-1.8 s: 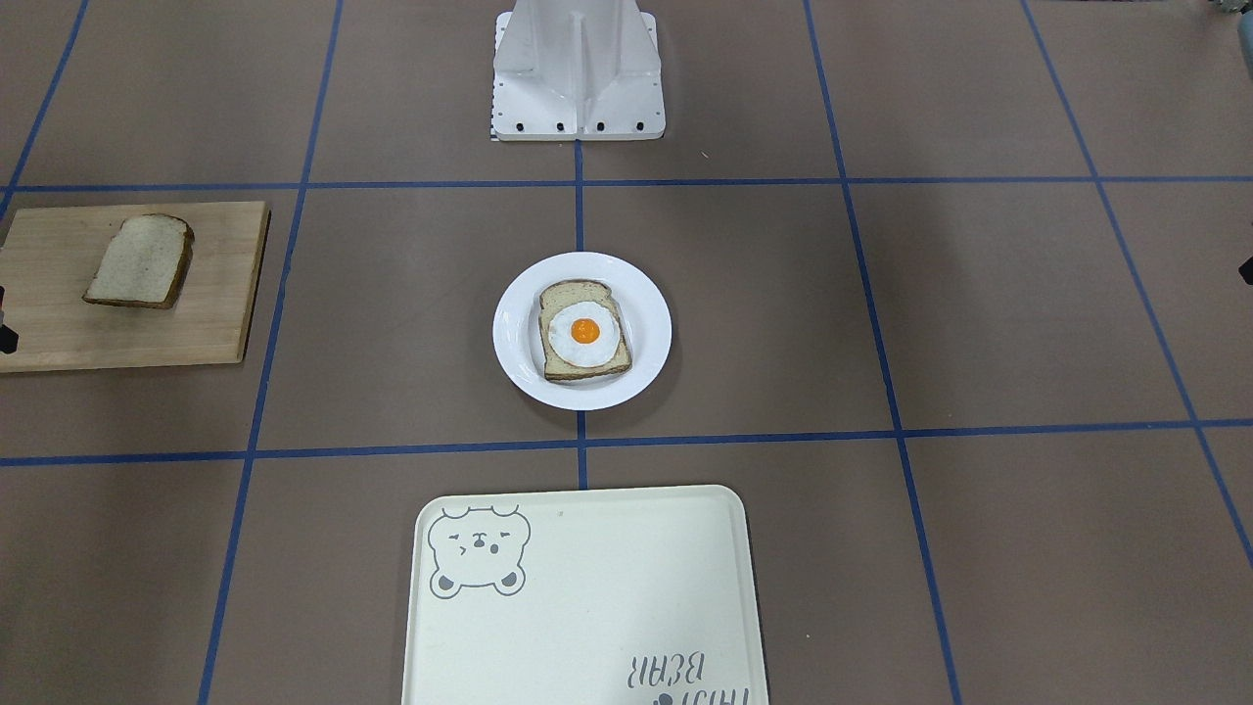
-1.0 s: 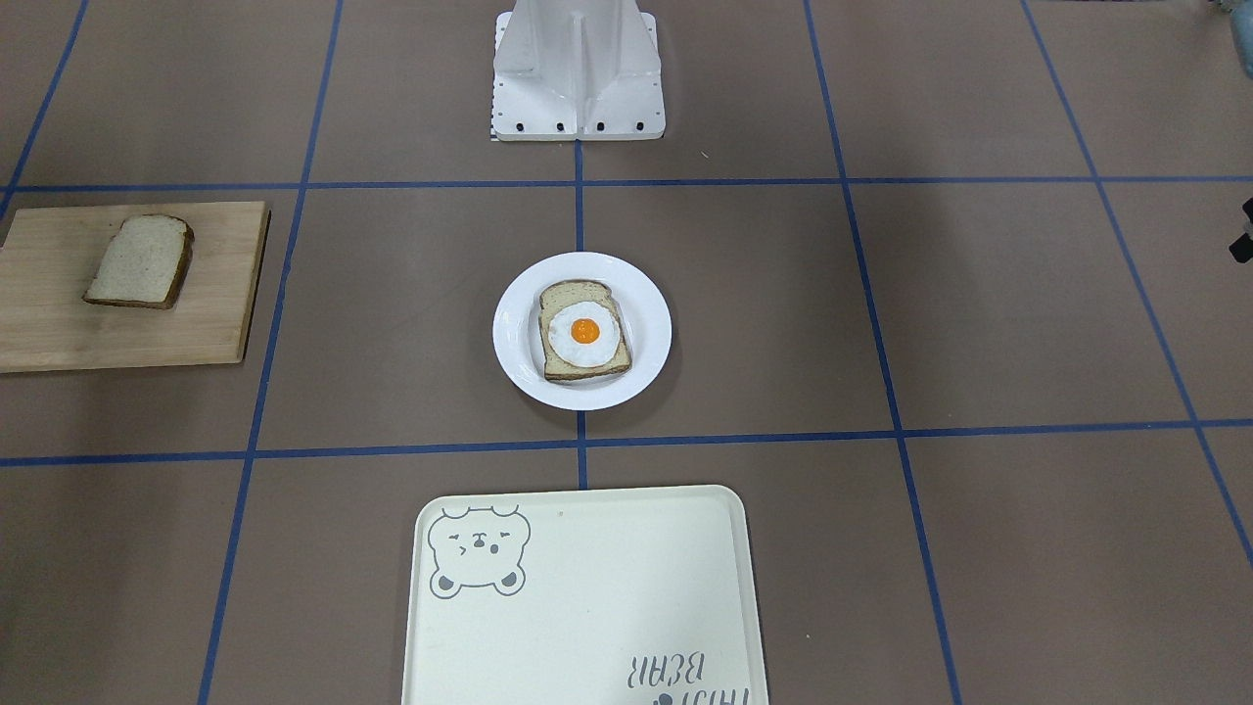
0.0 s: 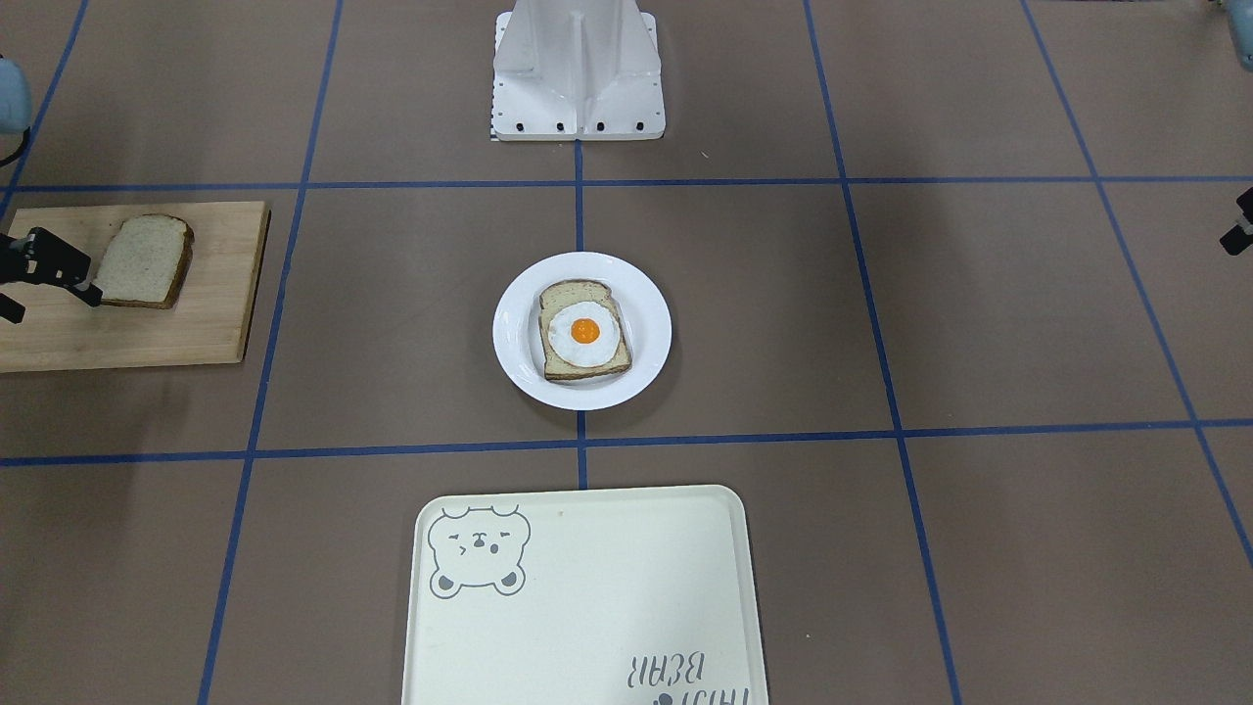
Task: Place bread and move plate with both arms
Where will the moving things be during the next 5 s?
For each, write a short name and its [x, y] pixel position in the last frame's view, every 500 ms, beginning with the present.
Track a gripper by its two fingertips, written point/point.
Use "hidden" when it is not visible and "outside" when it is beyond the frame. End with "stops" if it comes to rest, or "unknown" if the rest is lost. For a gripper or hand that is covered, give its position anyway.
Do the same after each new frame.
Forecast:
robot's right gripper: [96, 301]/[26, 317] [121, 291]/[61, 303] [115, 266]/[63, 277] [124, 269]/[80, 278] [136, 267]/[95, 276] [124, 272]/[114, 274] [126, 271]/[120, 272] [123, 270]/[123, 270] [131, 268]/[110, 274] stops

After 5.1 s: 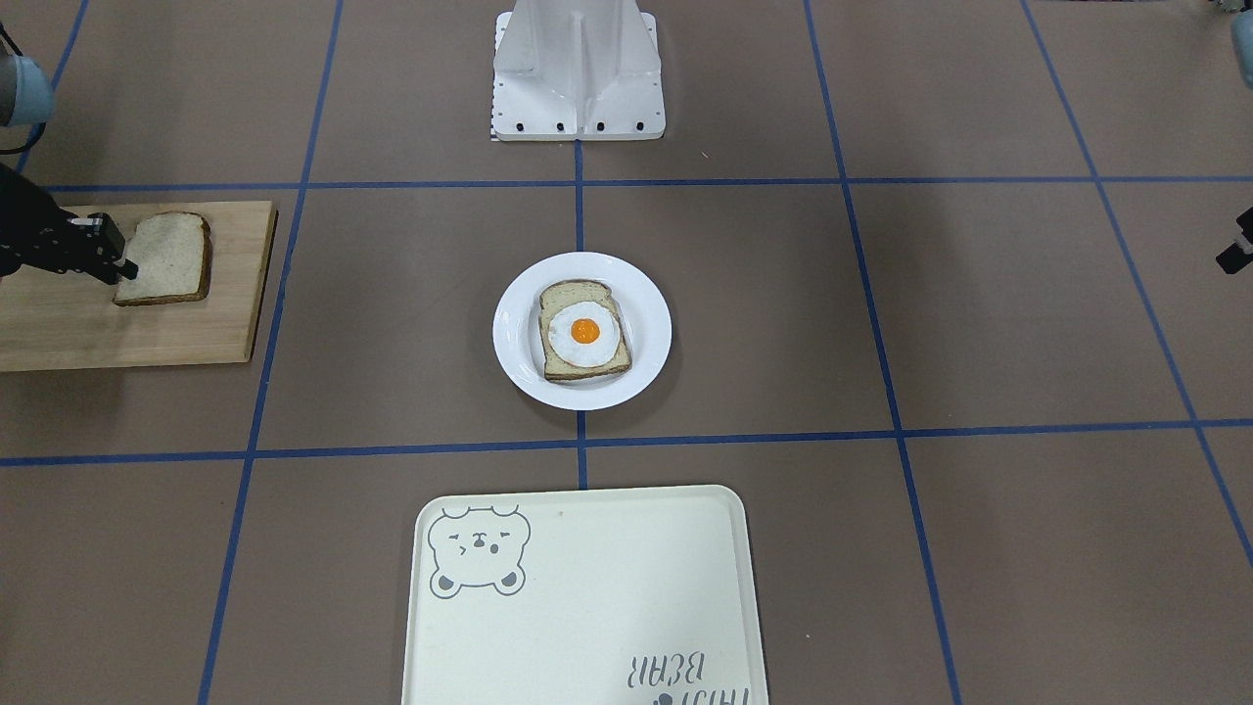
plain bread slice: [163, 259] [190, 265] [218, 271] [246, 277] [405, 281] [552, 286] [573, 296] [587, 304] [591, 309] stops
robot's left gripper: outside/[1223, 267] outside/[1224, 267] outside/[1224, 267] outside/[1223, 267] outside/[1225, 273] outside/[1225, 277] outside/[1225, 274] outside/[1225, 274] outside/[1225, 277] outside/[1223, 280] [1233, 288]/[1169, 281]
robot's right gripper: [136, 274]/[115, 279] [131, 277]/[128, 278] [135, 264]/[133, 265] [194, 281]/[193, 281] [375, 288]/[373, 289] [524, 290]/[522, 291] [545, 306]/[543, 306] [552, 306]/[551, 307] [557, 312]/[556, 313] [556, 318]/[554, 318] [563, 314]/[524, 328]

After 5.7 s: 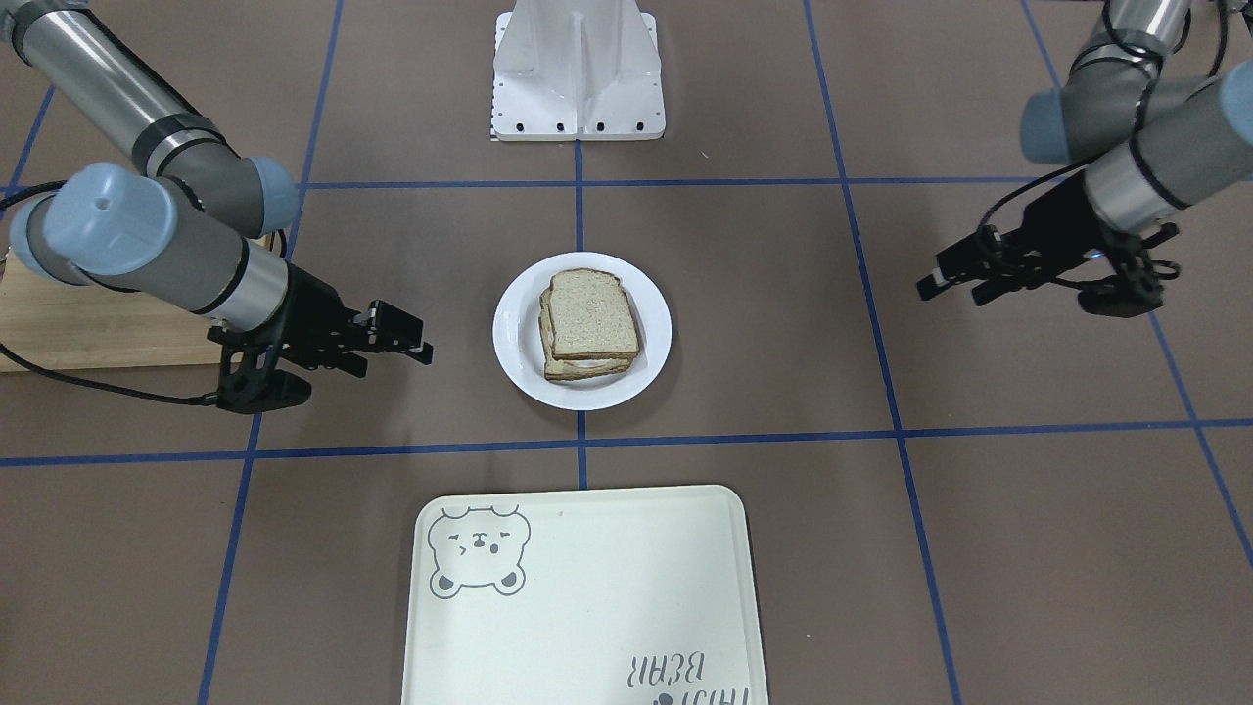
plain bread slice: [593, 315] [593, 315] [593, 315] [593, 315] [593, 315] [593, 315] [593, 315] [589, 318] [585, 320] [578, 321] [568, 359]
round white plate: [582, 331] [582, 331] [582, 331] [582, 331] [582, 331] [582, 331] [581, 331] [577, 333] [573, 336] [565, 336] [555, 375]
bread slice with fried egg: [583, 331] [583, 331] [583, 331] [583, 331] [583, 331] [583, 331] [583, 331] [579, 334] [575, 337] [567, 338] [557, 378]
robot's left gripper: [975, 300]/[924, 294] [778, 300]/[730, 297] [744, 310]/[703, 305] [734, 319]/[700, 313] [710, 309]/[685, 306] [688, 306]/[666, 305] [669, 293]/[647, 292] [643, 293]/[623, 292] [631, 297]/[623, 296] [625, 294]/[624, 294] [606, 297]/[605, 297]
robot's right gripper: [429, 353]/[370, 366] [292, 388]/[230, 405] [158, 416]/[85, 438] [48, 411]/outside [42, 372]/outside [50, 362]/outside [62, 358]/outside [69, 357]/outside stops

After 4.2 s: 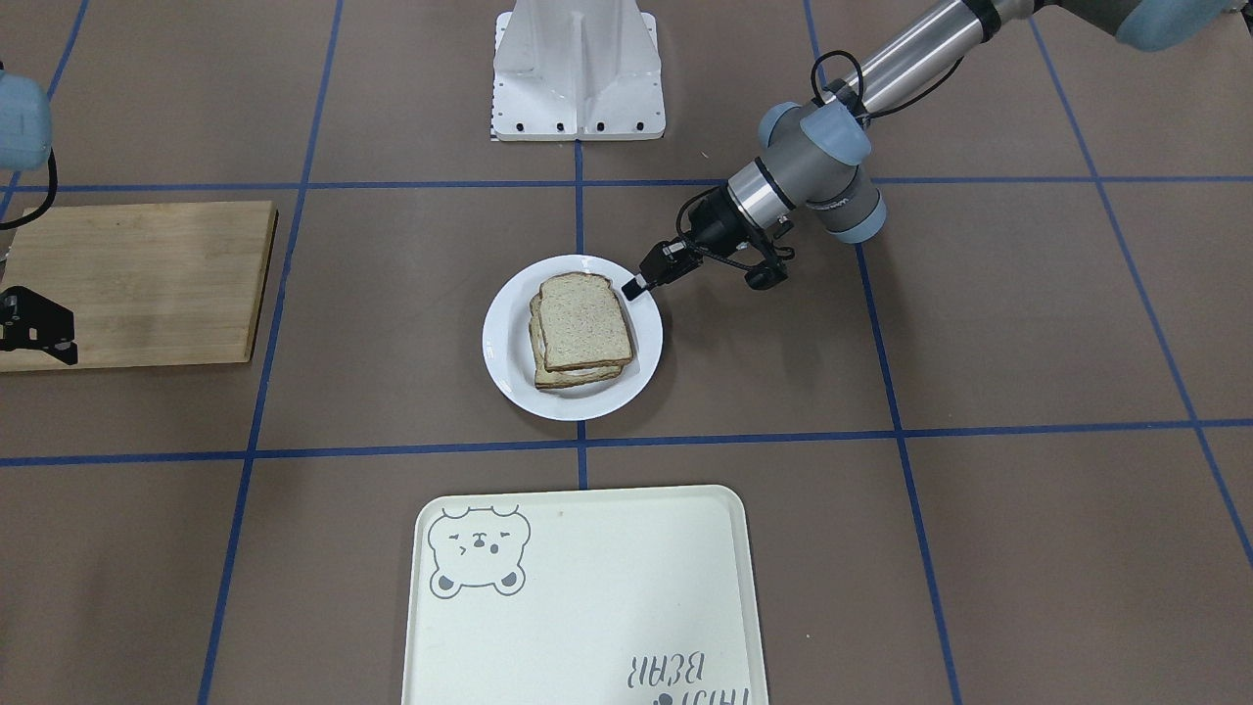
plain bread slice: [583, 321] [573, 321] [563, 407] [559, 503] [585, 576] stops
round white plate: [572, 337] [560, 335] [551, 426] [551, 526] [585, 595] stops
bread slice with fried egg: [574, 339] [562, 337] [554, 429] [553, 529] [582, 599] stops
robot's left gripper: [628, 297]/[624, 297] [617, 289]/[616, 289] [592, 329]/[591, 328] [578, 443]/[577, 443] [587, 504]/[586, 505] [585, 513]/[585, 514] [570, 491]/[564, 510] [590, 447]/[579, 462] [685, 442]/[676, 461] [851, 432]/[836, 448] [1120, 438]/[1079, 446]
robot's right gripper: [71, 356]/outside [72, 356]/outside [74, 355]/outside [70, 337]/outside [69, 324]/outside [69, 326]/outside [70, 327]/outside [71, 333]/outside stops

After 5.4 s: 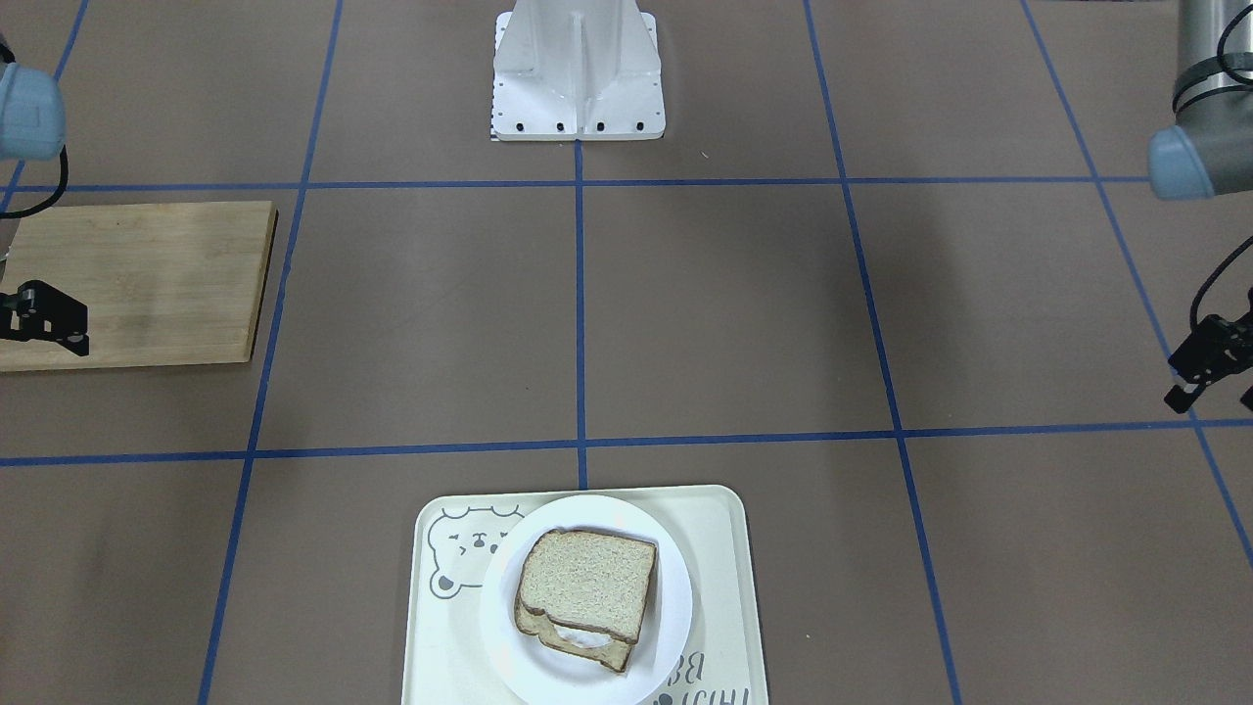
robot's left gripper: [1246, 408]/[1176, 406] outside/[1213, 350] outside/[1186, 306] [1246, 292]/[1173, 280] [1249, 287]/[1177, 272] outside/[1180, 272] [1251, 286]/[1179, 278] [1249, 287]/[1180, 286] [1249, 287]/[1180, 287] [1248, 291]/[1180, 291] [1250, 303]/[1179, 297]
robot's right gripper: [81, 348]/outside [13, 359]/outside outside outside outside outside outside outside stops

